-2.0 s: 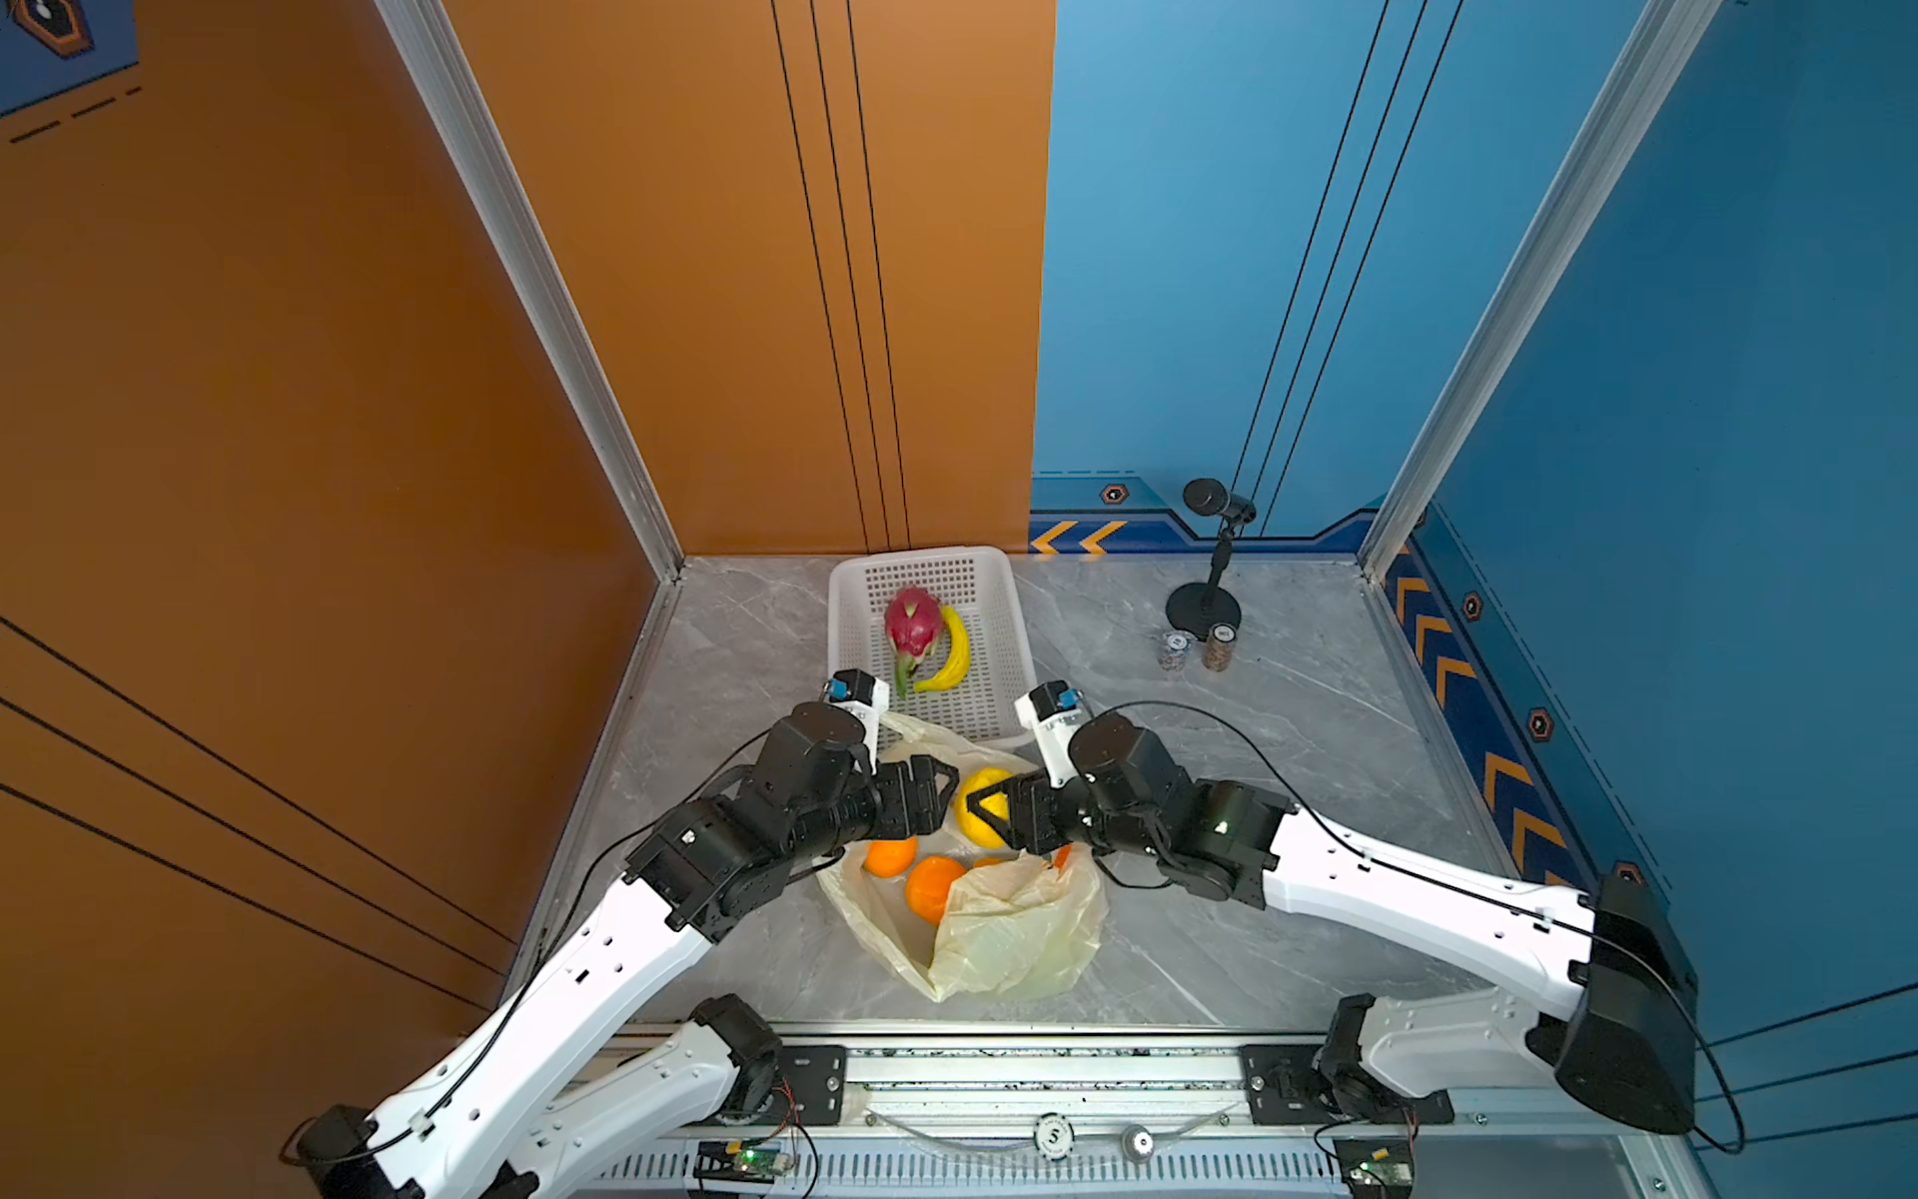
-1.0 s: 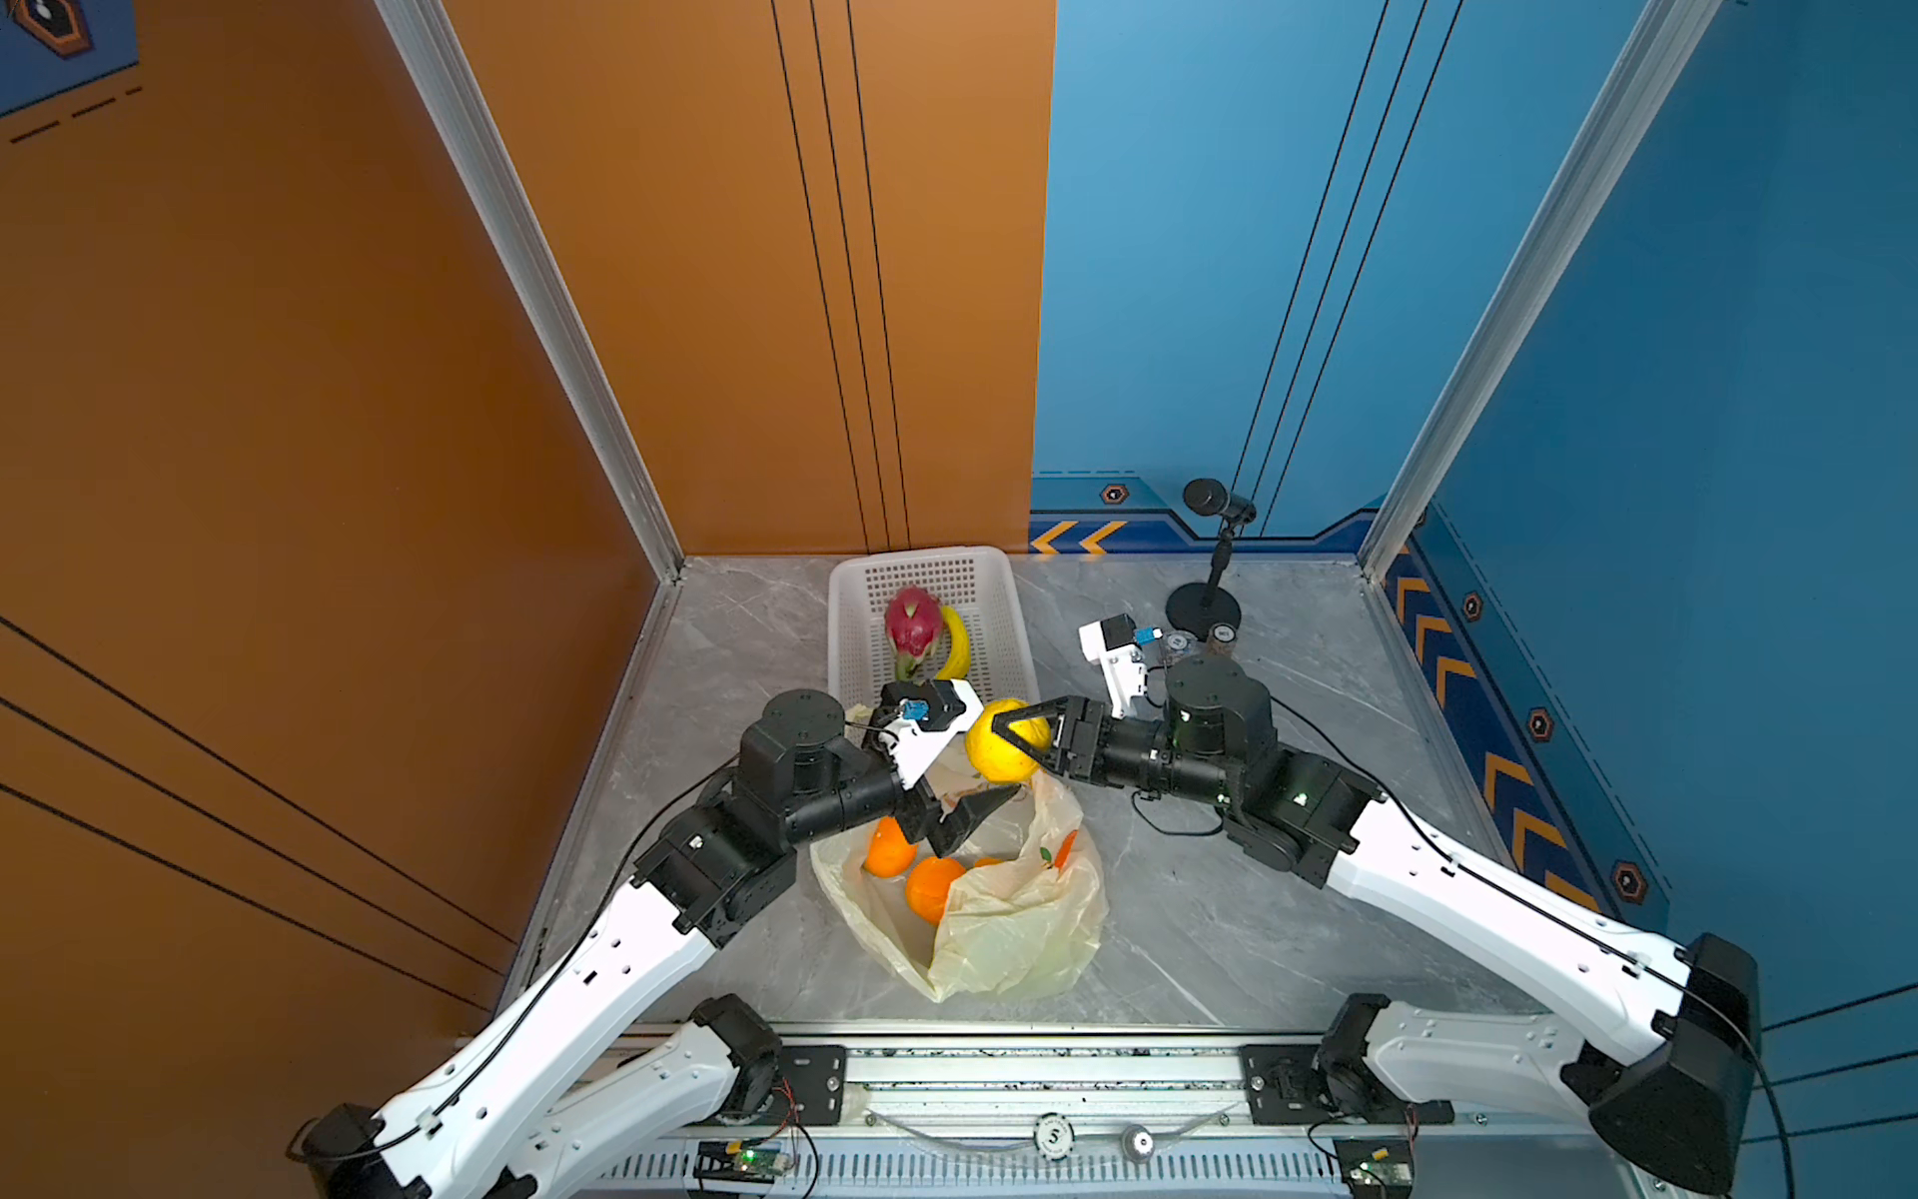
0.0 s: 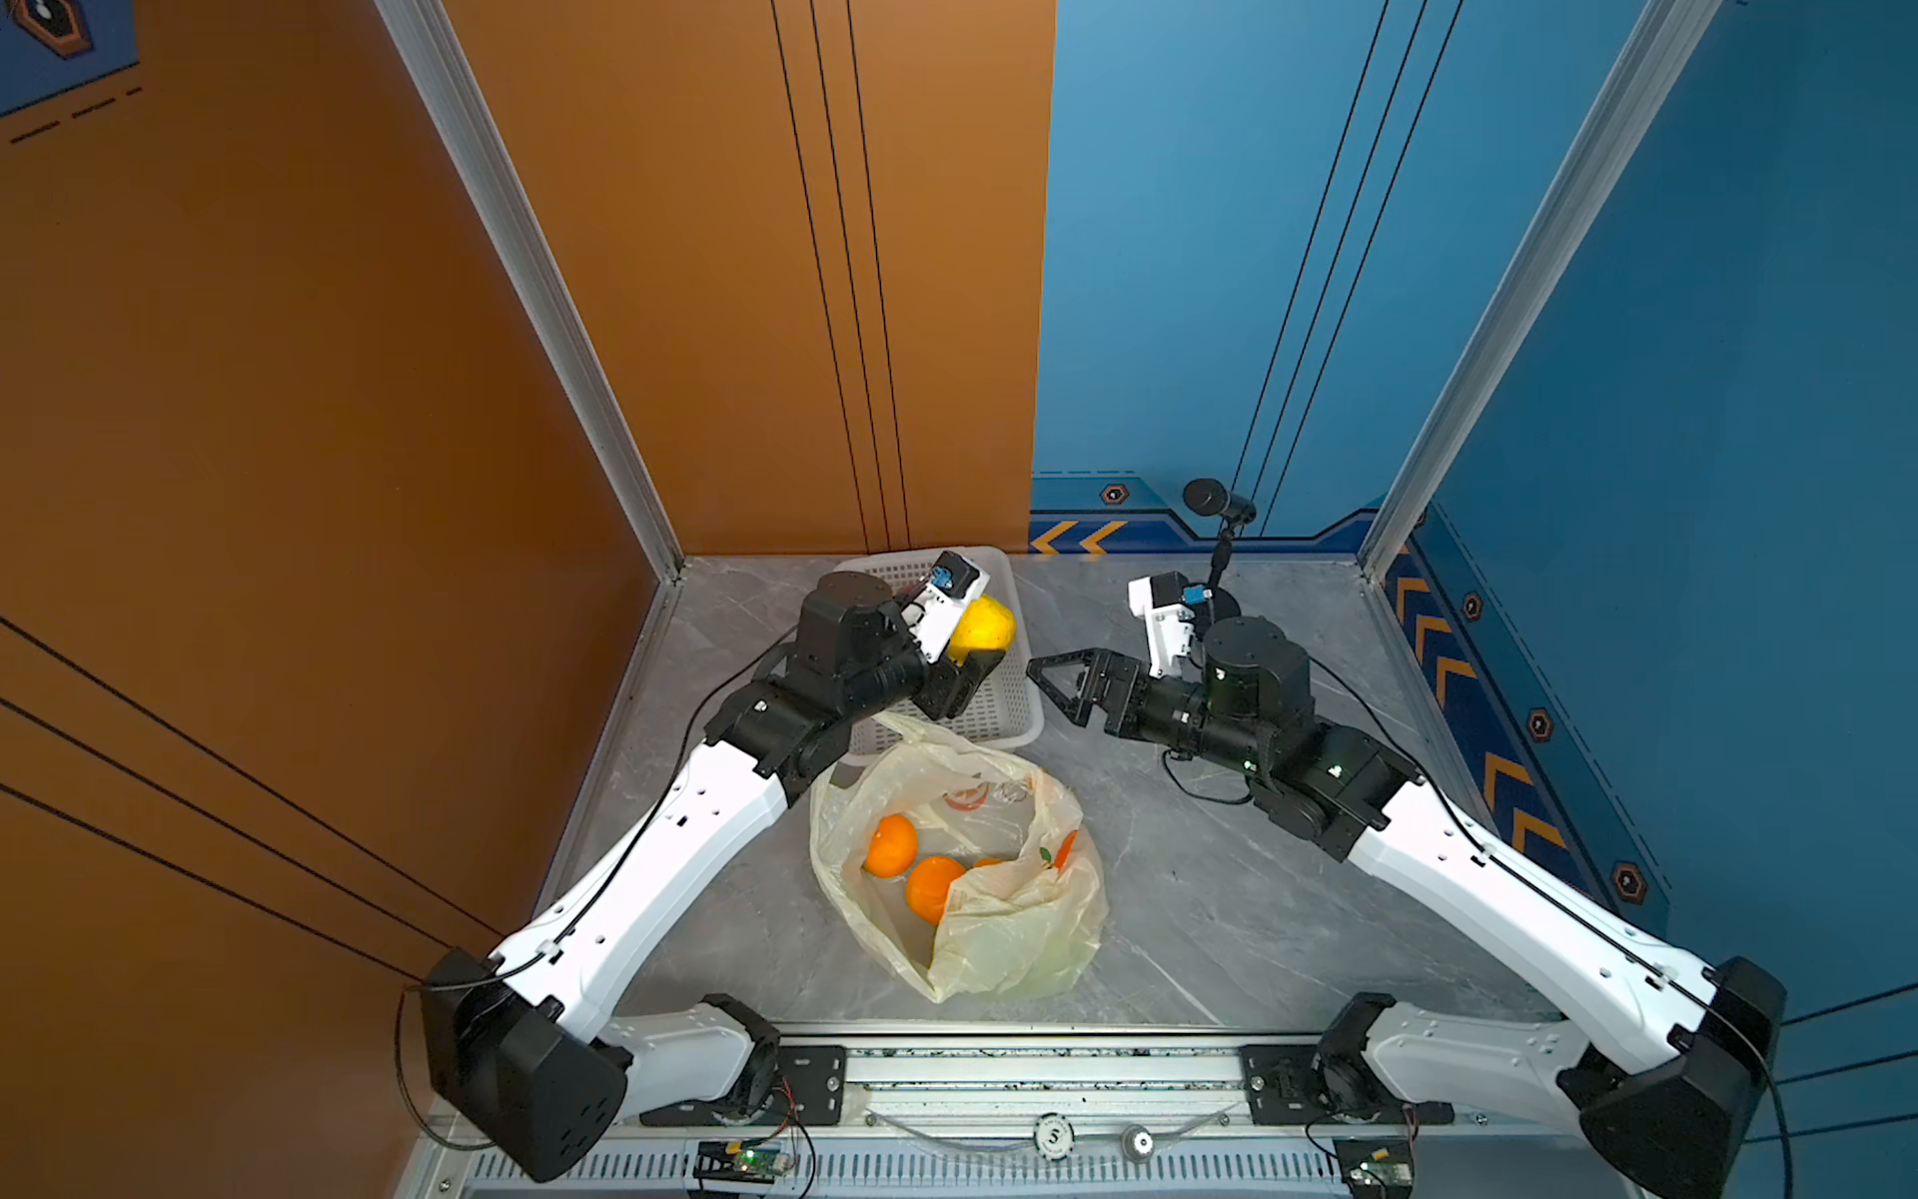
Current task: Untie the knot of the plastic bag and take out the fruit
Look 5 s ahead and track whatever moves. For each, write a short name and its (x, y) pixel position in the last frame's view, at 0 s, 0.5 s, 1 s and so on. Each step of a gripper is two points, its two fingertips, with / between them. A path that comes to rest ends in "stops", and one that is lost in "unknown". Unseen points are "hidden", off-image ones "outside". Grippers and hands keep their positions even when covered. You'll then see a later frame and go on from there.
round yellow fruit: (980, 629) (944, 582) hidden hidden (968, 608) stops
robot's left gripper: (954, 615)/(999, 654) (920, 581)/(965, 597) (943, 594)/(983, 604) (946, 603)/(997, 612) (934, 559)/(994, 572) (935, 578)/(1007, 619) (901, 776)/(955, 809) (924, 960)/(967, 995) stops
robot's right gripper: (1029, 669)/(1076, 681) (1060, 664)/(1117, 676) (1077, 662)/(1135, 676) (1083, 659)/(1140, 673) (1086, 682)/(1141, 692) (1046, 743)/(1104, 741) (1012, 804)/(1060, 798) (1071, 903)/(1117, 892) (1072, 878)/(1125, 863) (994, 880)/(1037, 862) (971, 862)/(1020, 848)

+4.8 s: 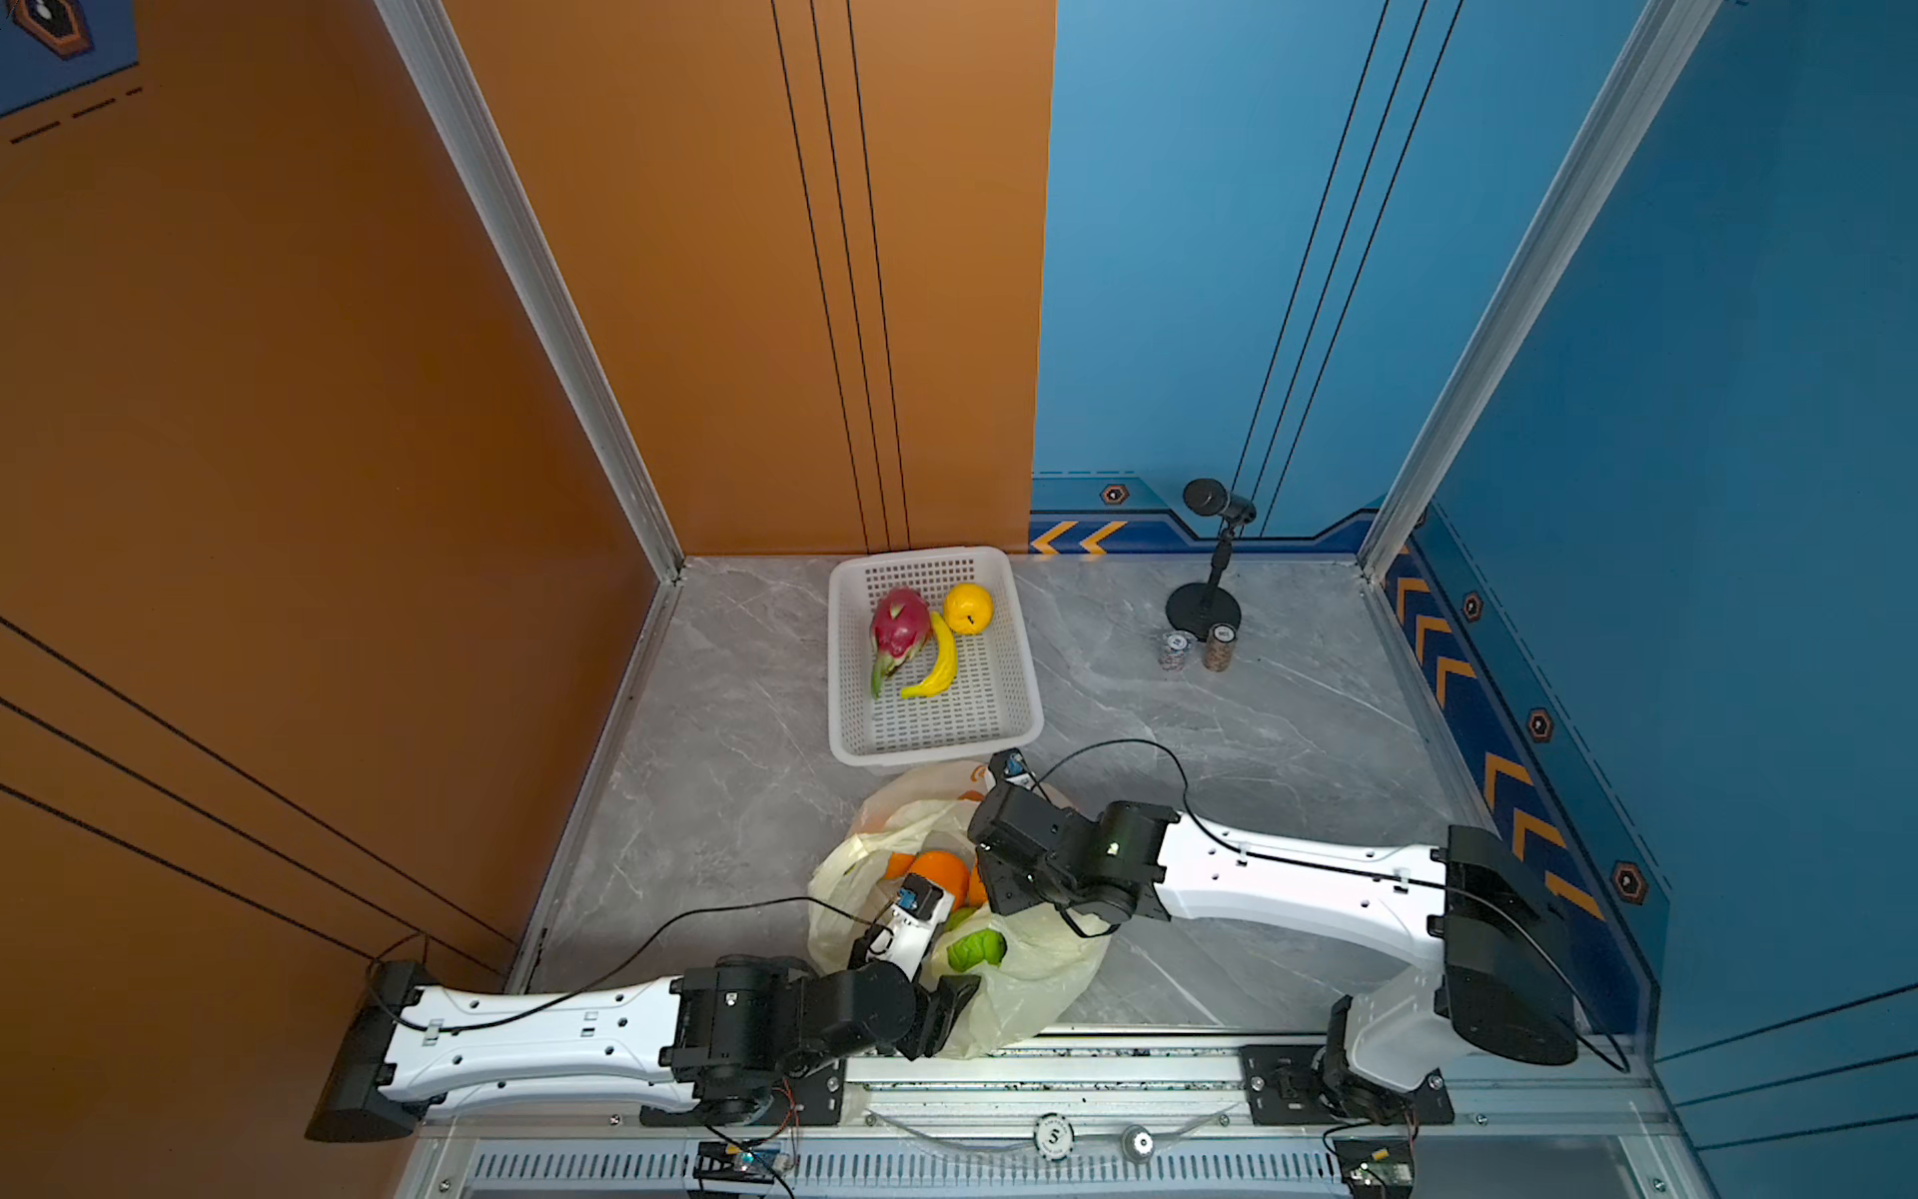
orange: (989, 878) hidden hidden (1001, 851) (1006, 827) (1014, 795) (1037, 752) (1041, 755) (1027, 692) (993, 627) hidden
robot's left gripper: (931, 949)/(977, 985) (931, 952)/(976, 987) (915, 929)/(969, 970) (884, 896)/(949, 940) (873, 849)/(940, 878) (928, 810)/(990, 843) (988, 757)/(1049, 803) (1029, 736)/(1070, 771) (1020, 684)/(1063, 713) (962, 613)/(1008, 627) (962, 613)/(1004, 628)
robot's right gripper: (980, 871)/(1024, 856) (966, 867)/(1016, 854) (972, 860)/(1007, 852) (984, 832)/(1017, 827) (988, 807)/(1020, 805) (1010, 762)/(1038, 765) (1042, 727)/(1062, 733) (1046, 734)/(1064, 740) (1061, 717)/(1098, 727) (1085, 694)/(1129, 704) (1080, 711)/(1137, 717)

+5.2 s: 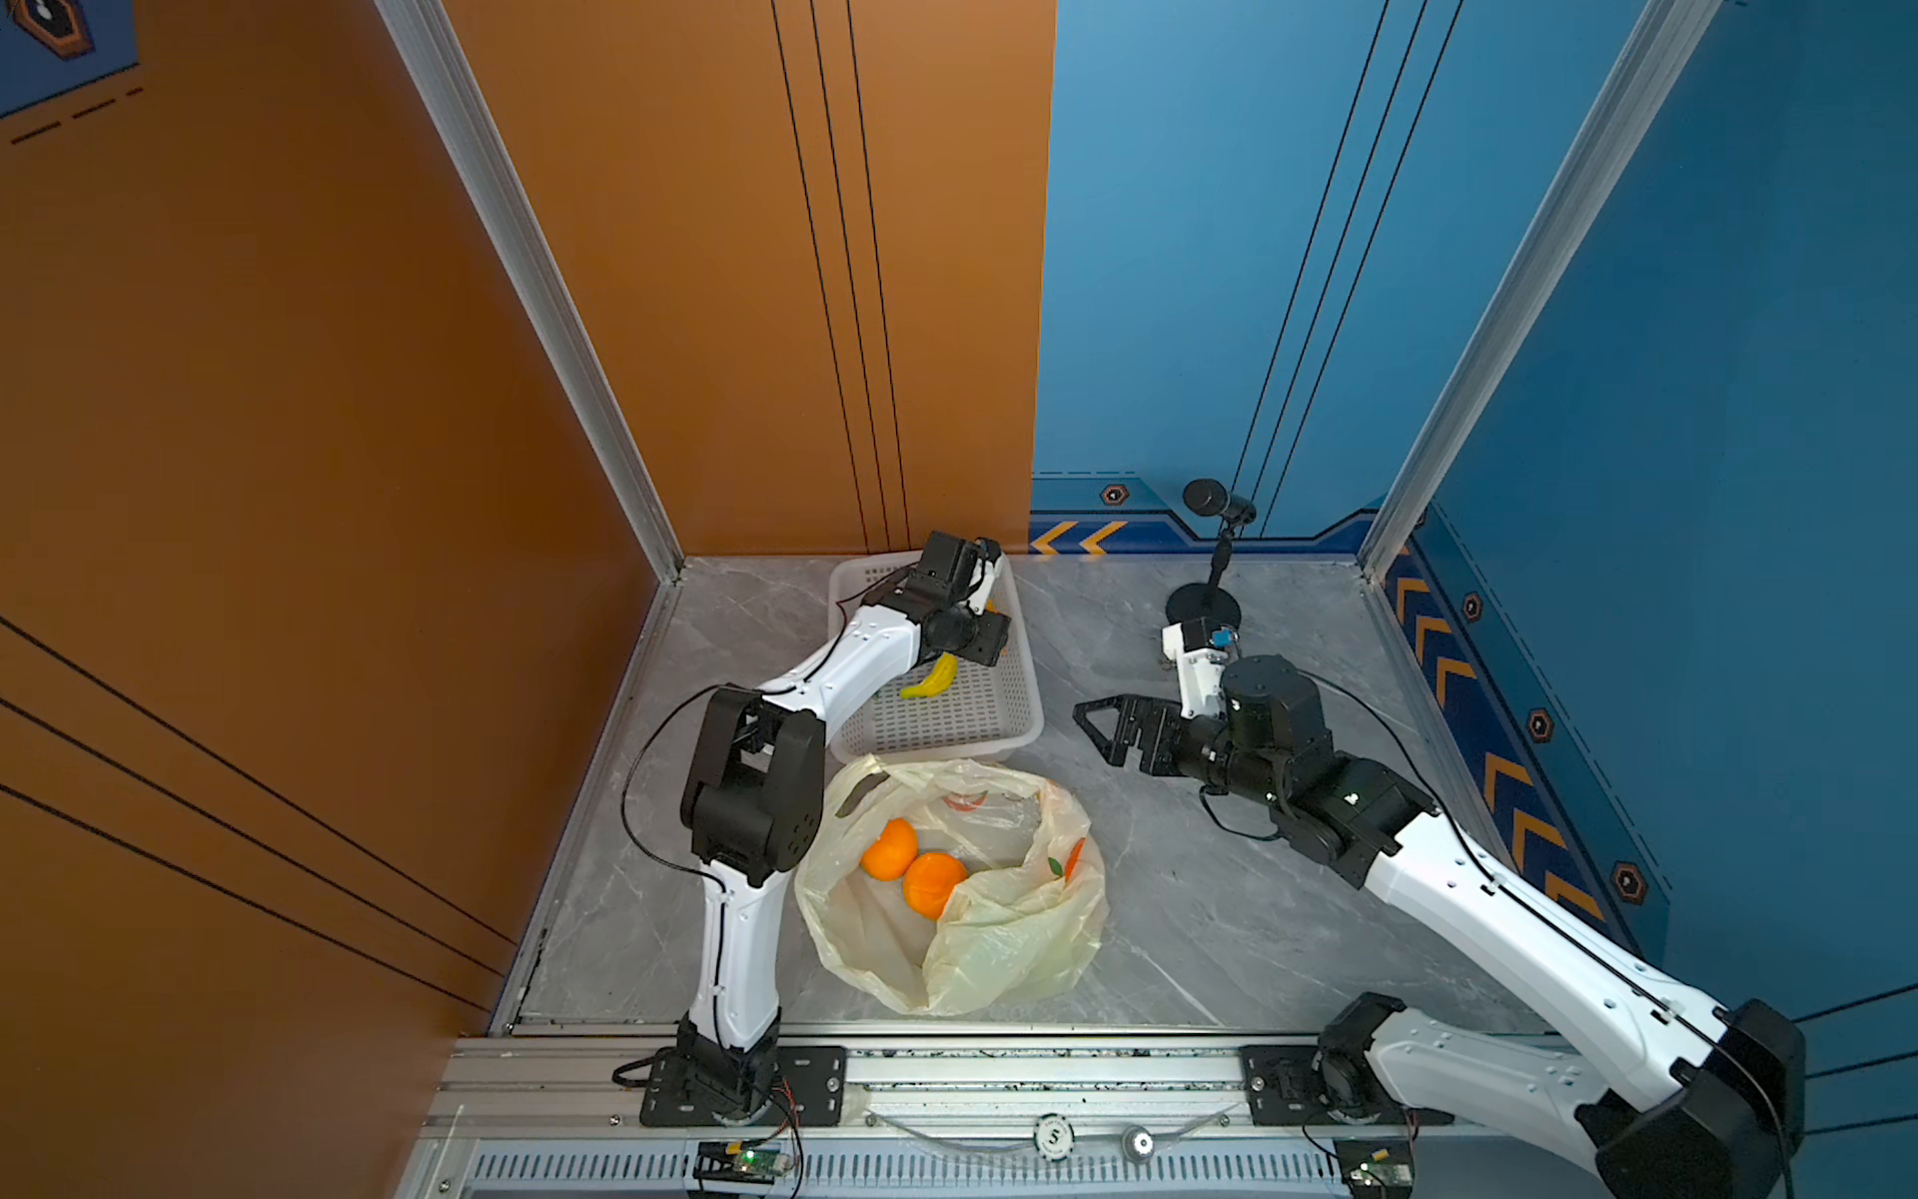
translucent yellowish plastic bag: (956, 887) (956, 887) (956, 887) (956, 887) (956, 887) (961, 887) (980, 891) (996, 902) stops
robot's left gripper: (964, 623)/(1003, 637) (960, 638)/(1001, 652) (952, 619)/(1007, 636) (926, 586)/(991, 606) (897, 650)/(967, 680) (908, 797)/(965, 829) (957, 896)/(1008, 933) (975, 945)/(1020, 984) (971, 964)/(1015, 1000) stops
robot's right gripper: (1077, 711)/(1135, 717) (1075, 715)/(1133, 721) (1080, 710)/(1138, 716) (1065, 755)/(1126, 749) (1031, 808)/(1097, 788) (979, 875)/(1038, 847) (1072, 925)/(1128, 903) (1091, 933)/(1154, 907) (1032, 907)/(1063, 895) (1027, 852)/(1065, 842) (1042, 878)/(1095, 861)

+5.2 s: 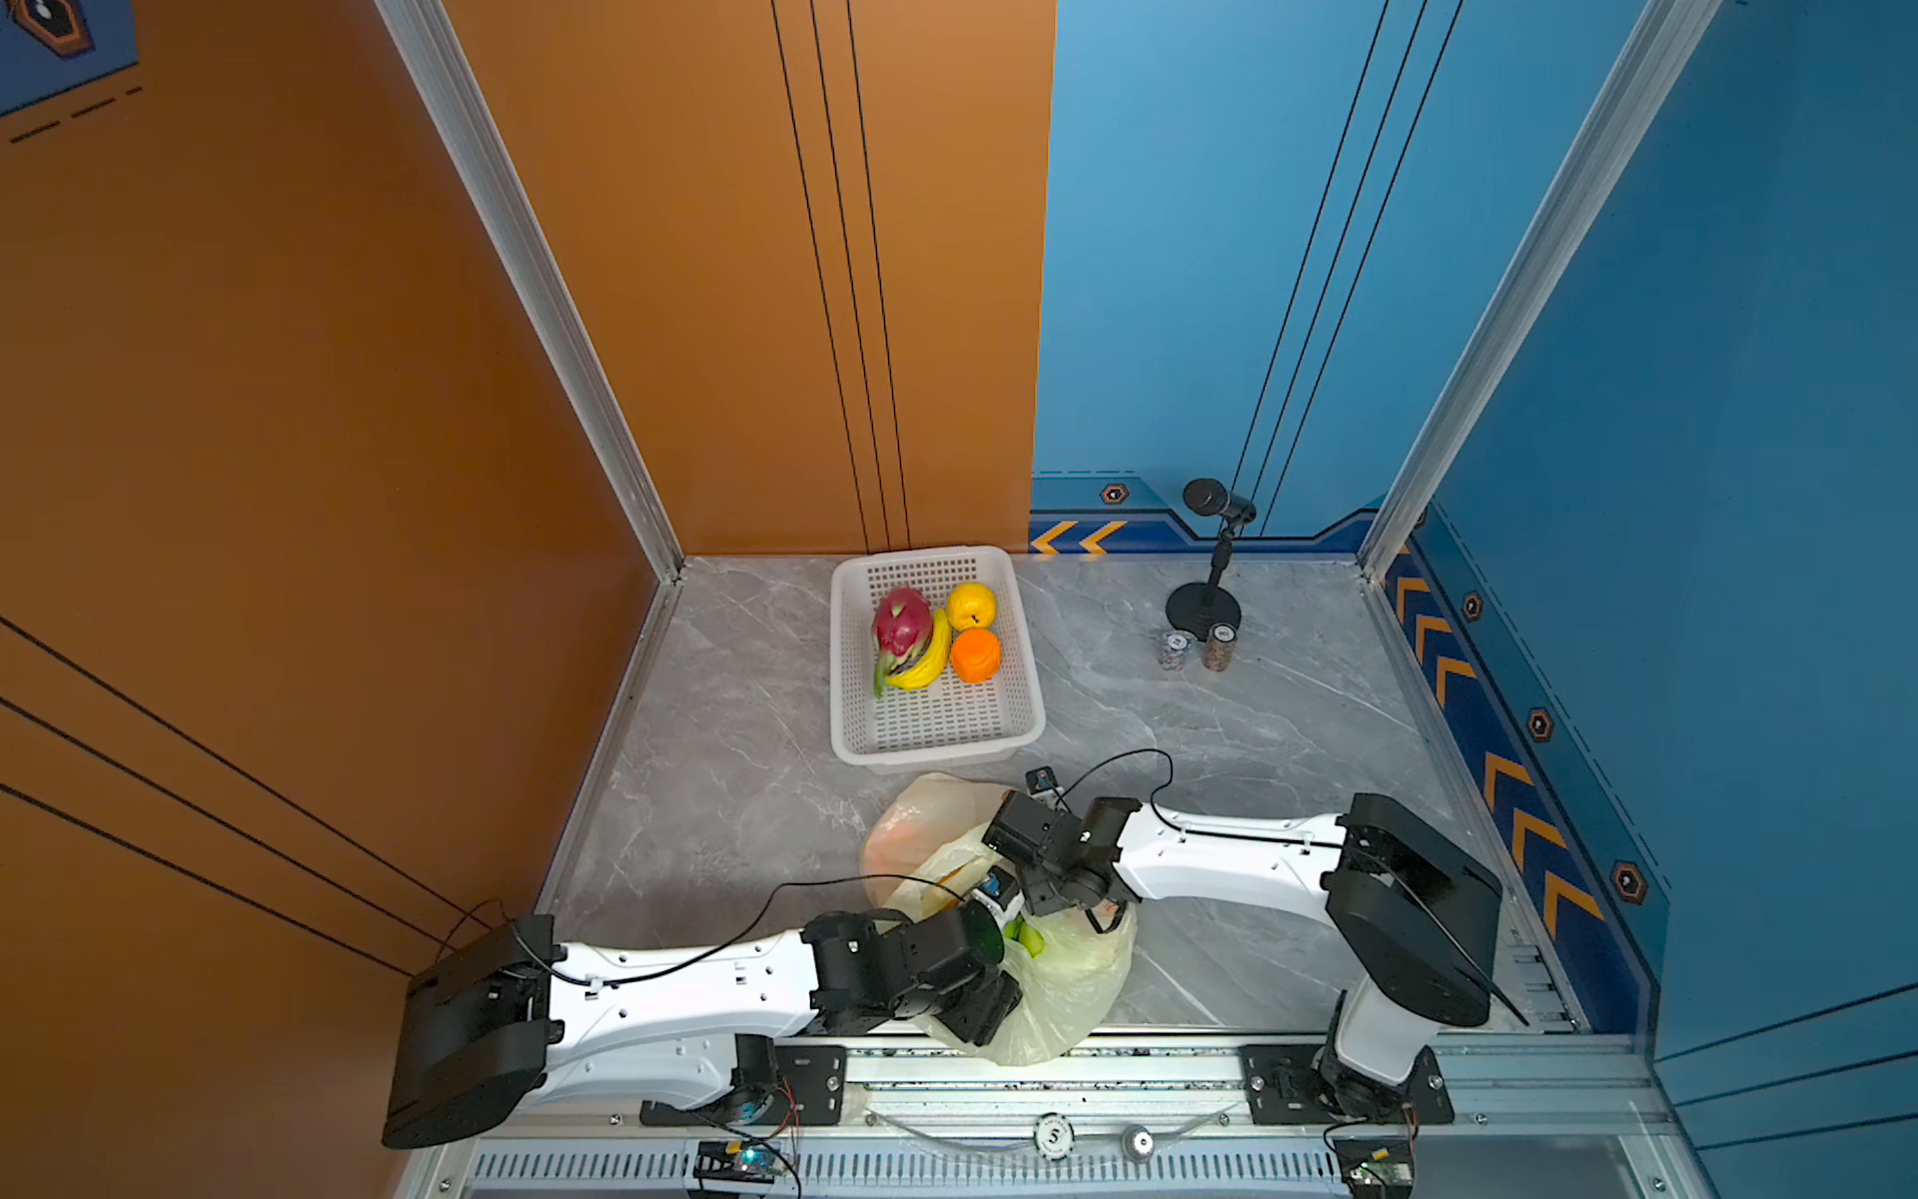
round bright green fruit: (1013, 938) hidden hidden hidden hidden (996, 905) stops
robot's left gripper: (972, 962)/(1017, 999) (950, 912)/(1005, 954) (953, 847)/(1008, 883) (1019, 913)/(1043, 932) (1003, 903)/(1051, 946) (987, 830)/(1022, 853) (1000, 802)/(1029, 816) (1025, 804)/(1065, 832) (995, 791)/(1021, 806) (1002, 821)/(1032, 838) (1038, 822)/(1078, 856)
robot's right gripper: (1035, 885)/(1086, 868) (1036, 868)/(1073, 861) (1025, 830)/(1059, 831) (1029, 789)/(1057, 800) stops

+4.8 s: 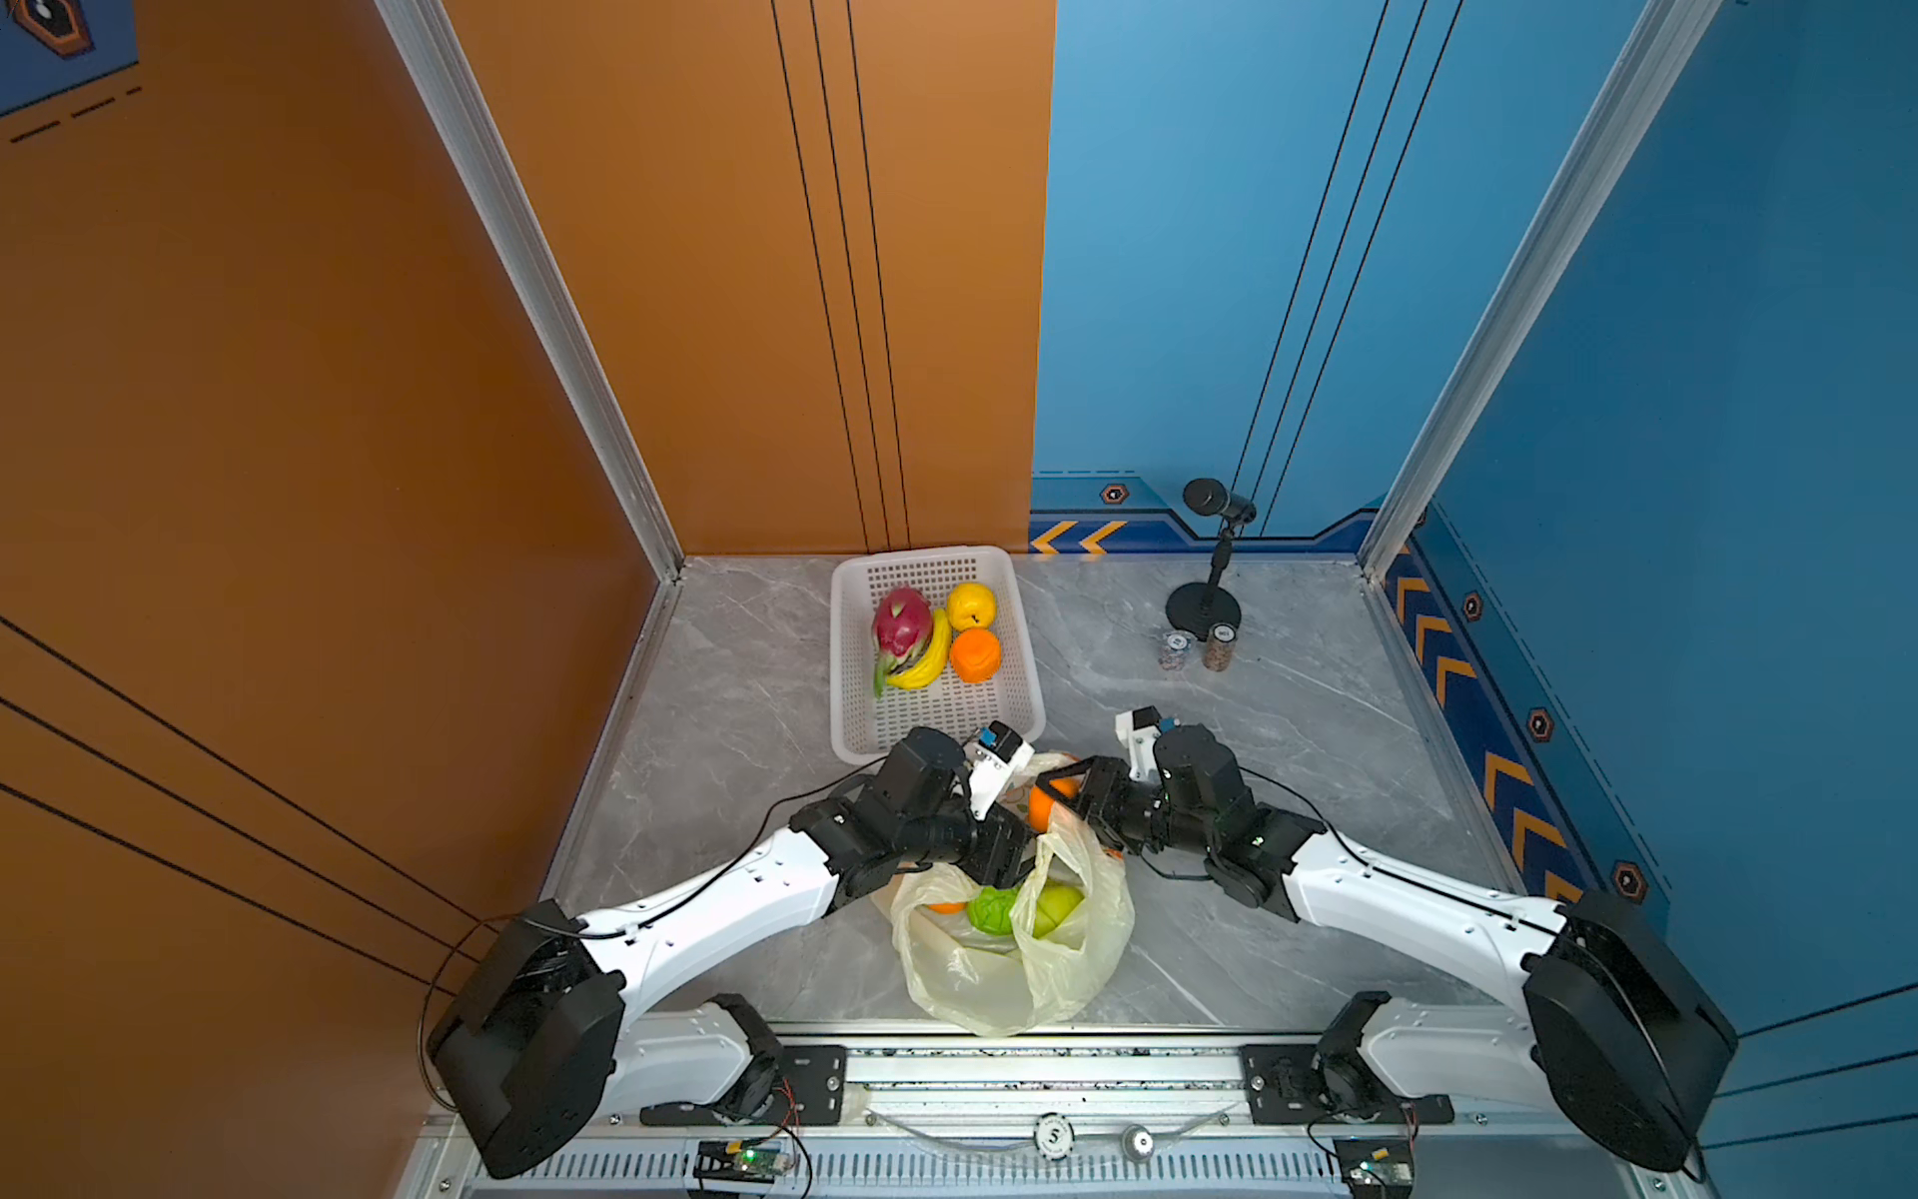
orange: (1052, 800) (1045, 798) (1039, 796) (1026, 782) (958, 708) (893, 650) hidden (896, 716) stops
robot's left gripper: (1018, 824)/(1056, 851) (1040, 800)/(1078, 828) (1041, 801)/(1071, 820) (1016, 792)/(1045, 812) (947, 704)/(981, 712) (869, 656)/(905, 661) (881, 671)/(912, 684) (887, 706)/(910, 727) (881, 696)/(919, 736) (884, 666)/(932, 710) (893, 656)/(956, 681)
robot's right gripper: (1041, 783)/(1060, 802) (1043, 780)/(1061, 799) (1046, 768)/(1075, 799) (1091, 782)/(1131, 818) (1118, 749)/(1163, 779) (1060, 739)/(1117, 744) (1038, 767)/(1100, 767) (1041, 768)/(1105, 769) (1045, 765)/(1109, 766) (1051, 761)/(1113, 763) (1040, 774)/(1096, 774)

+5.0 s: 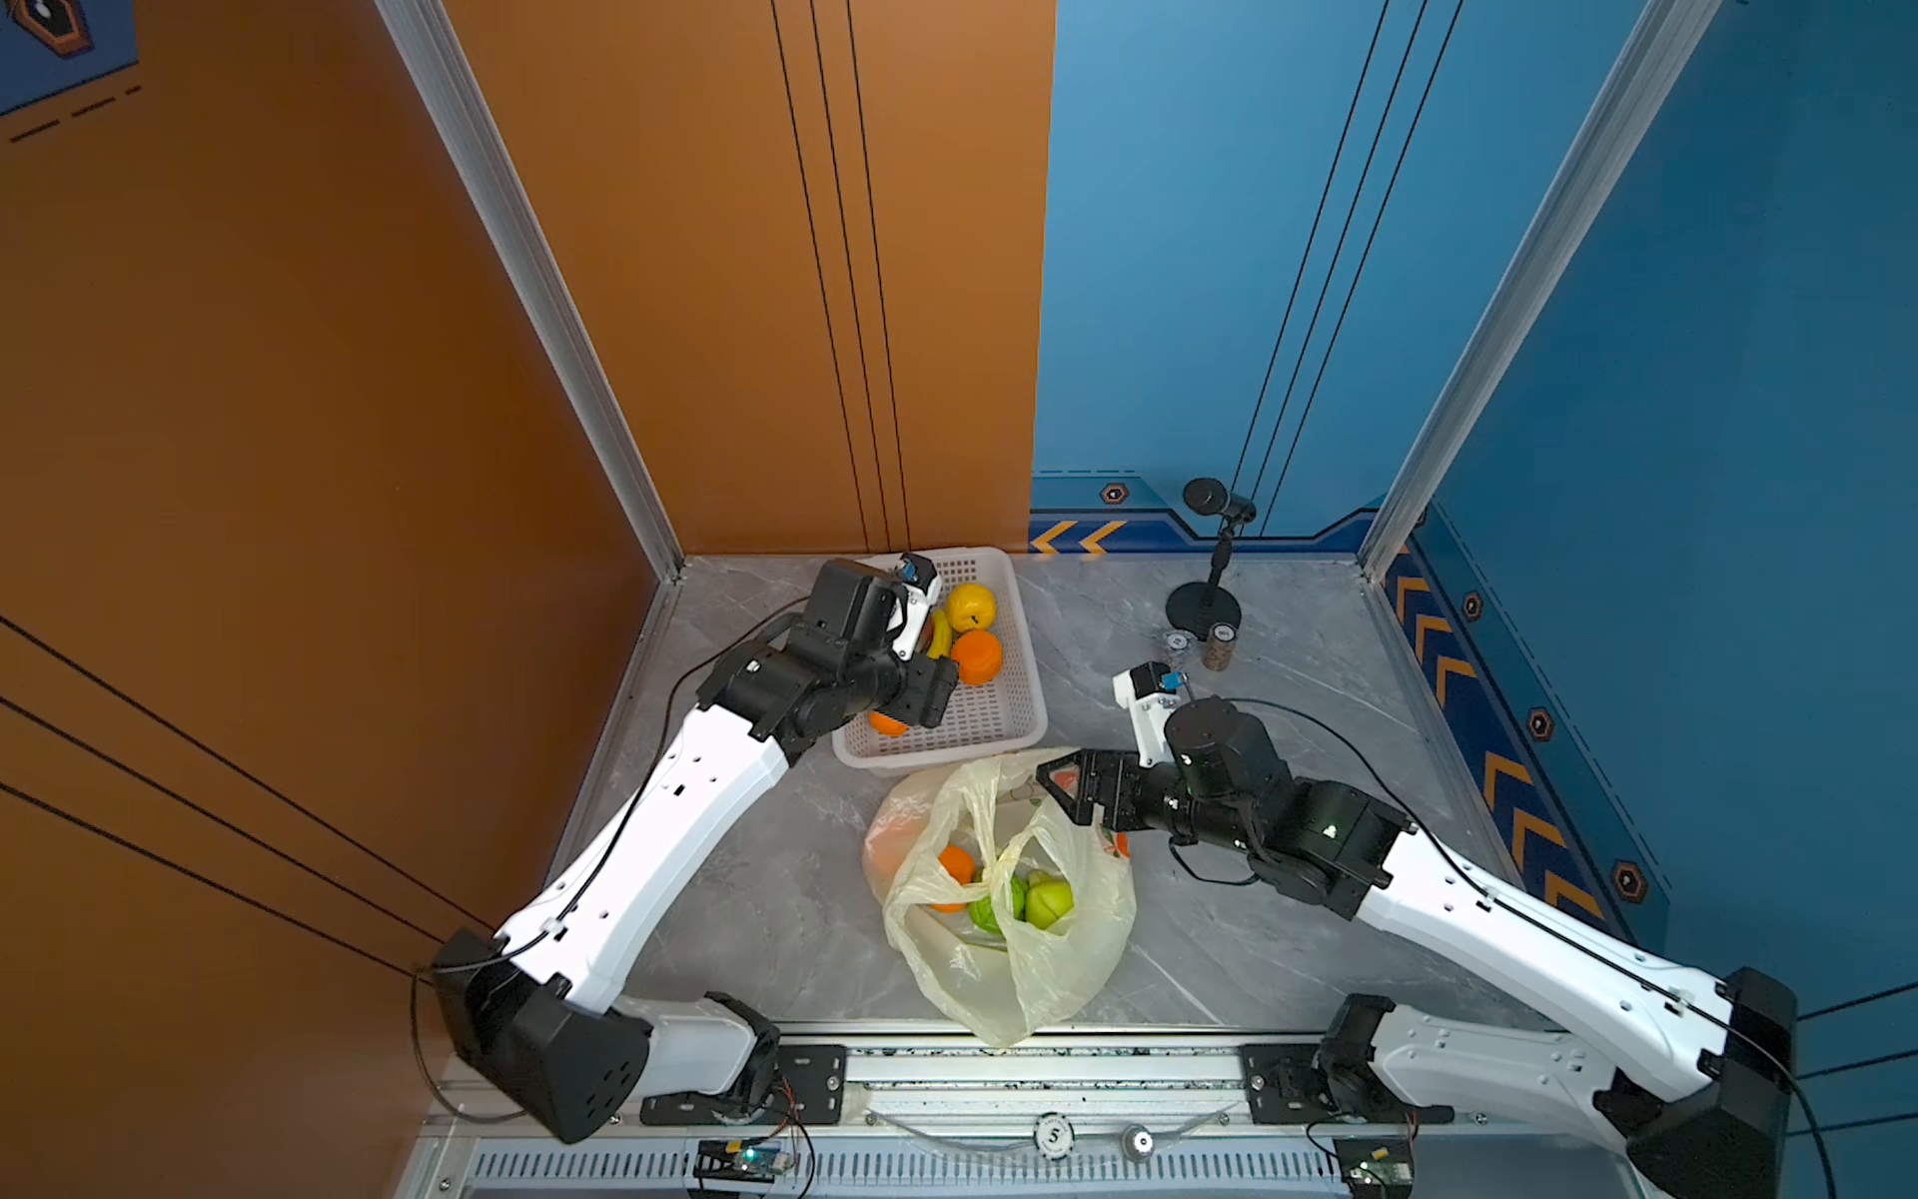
round bright green fruit: (998, 902) (998, 902) (998, 902) (998, 902) (998, 902) hidden hidden hidden hidden (983, 845) (1010, 779)
robot's left gripper: (893, 656)/(956, 681) (900, 806)/(958, 821) (913, 865)/(947, 873) (901, 849)/(933, 854) (899, 857)/(931, 862) (889, 855)/(921, 859) (883, 856)/(915, 858) (881, 857)/(912, 859) (881, 857)/(912, 859) (880, 848)/(919, 851) (903, 809)/(940, 821)
robot's right gripper: (1040, 774)/(1096, 774) (1010, 815)/(1056, 808) (969, 830)/(1009, 820) (1006, 918)/(1045, 899) (1025, 931)/(1080, 897) (966, 899)/(1013, 858) (971, 929)/(1019, 877) (973, 914)/(1010, 879) (966, 898)/(1006, 868) (965, 849)/(1003, 833) (996, 778)/(1030, 775)

